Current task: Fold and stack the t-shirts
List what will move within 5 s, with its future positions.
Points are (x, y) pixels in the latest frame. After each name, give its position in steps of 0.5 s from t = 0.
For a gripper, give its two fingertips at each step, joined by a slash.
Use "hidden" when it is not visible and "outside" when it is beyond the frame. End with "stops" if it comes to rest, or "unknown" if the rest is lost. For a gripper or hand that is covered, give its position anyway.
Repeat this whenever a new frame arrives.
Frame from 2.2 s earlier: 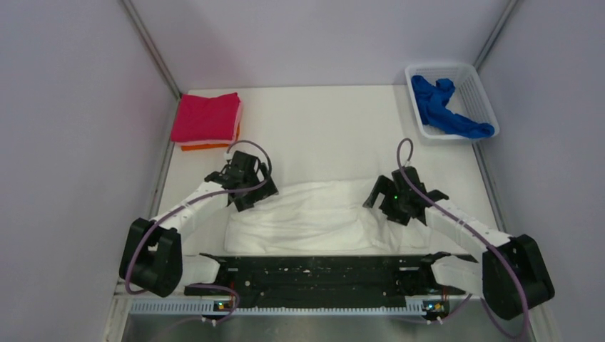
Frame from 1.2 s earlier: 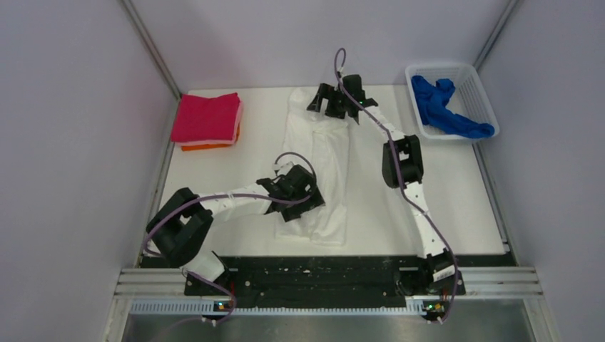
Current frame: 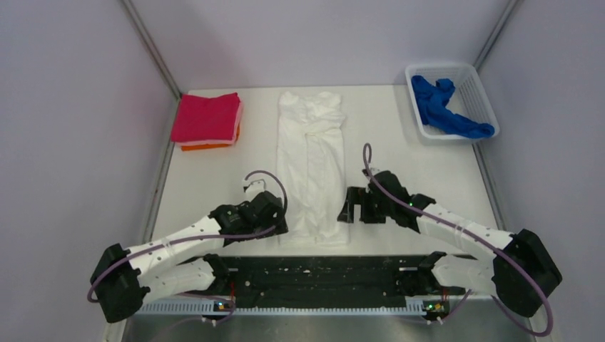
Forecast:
white t-shirt with brushstroke print: (313, 168) (313, 168) (313, 169) (314, 166) (314, 161) (313, 153) stops
robot's left gripper: (263, 231)/(286, 226) (278, 242)/(288, 240) (288, 243)/(288, 243) (287, 251)/(287, 251) (284, 190)/(284, 190) (284, 160)/(284, 160) (286, 157)/(286, 157) (267, 146)/(289, 135) (263, 189)/(286, 179) (268, 204)/(283, 196) (280, 199)/(284, 196)
robot's right gripper: (338, 217)/(359, 218) (336, 240)/(349, 241) (343, 246)/(343, 246) (341, 253)/(341, 253) (339, 187)/(339, 187) (338, 161)/(338, 161) (341, 156)/(341, 156) (331, 135)/(350, 139) (334, 178)/(355, 181) (339, 192)/(353, 196) (342, 194)/(345, 195)

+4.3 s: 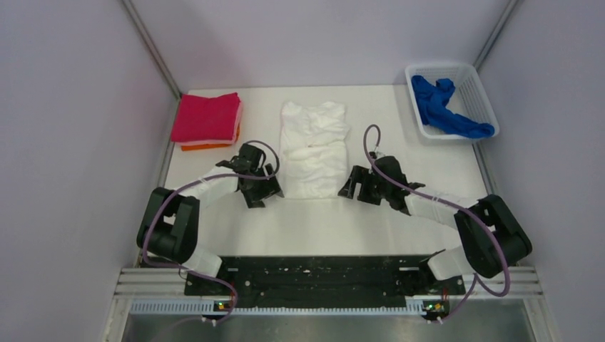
white t-shirt with brushstroke print: (313, 150) (314, 151) (316, 151) (322, 171) (325, 197) (325, 194) (325, 182) (329, 179) stops
robot's left gripper: (265, 205)/(283, 196) (276, 200)/(283, 196) (285, 196)/(285, 196) (282, 218)/(282, 218) (278, 227)/(278, 227) (284, 182)/(284, 182) (297, 143)/(297, 143) (310, 142)/(310, 142) (300, 139)/(315, 134) (291, 156)/(313, 152) (299, 163)/(315, 162)
robot's right gripper: (339, 193)/(356, 197) (340, 193)/(346, 194) (344, 196)/(344, 197) (347, 223)/(348, 223) (347, 245)/(347, 245) (356, 212)/(356, 212) (366, 178)/(367, 178) (372, 174)/(372, 175) (370, 159)/(375, 162) (373, 147)/(390, 156) (380, 149)/(397, 157)

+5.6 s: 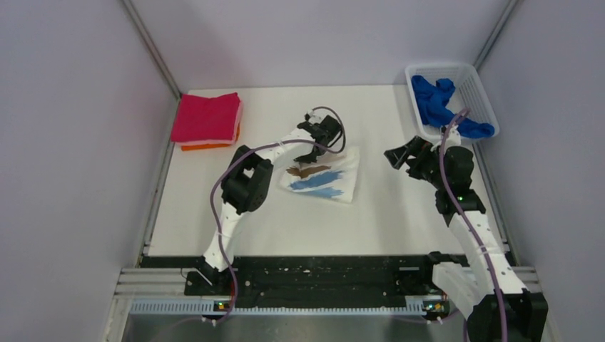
white t-shirt with brushstroke print: (321, 173) (266, 131) (240, 106) (225, 89) (212, 90) (201, 107) (197, 117) (197, 118) (205, 114) stops
robot's left gripper: (295, 159)/(295, 159) (247, 116)/(247, 116) (228, 89)/(228, 89) (213, 68)/(213, 68) (200, 75)/(200, 75) (169, 92)/(179, 93) (167, 98)/(191, 96) (212, 106)/(234, 99) (238, 111)/(258, 105) (228, 96)/(252, 90) (226, 136)/(254, 128)
robot's right gripper: (387, 151)/(407, 159) (392, 152)/(413, 160) (393, 153)/(415, 162) (395, 154)/(417, 162) (397, 156)/(420, 166) (399, 159)/(422, 169) (399, 160)/(423, 171) (398, 160)/(422, 171) (399, 160)/(423, 171) (398, 160)/(422, 170) (398, 165)/(420, 176)

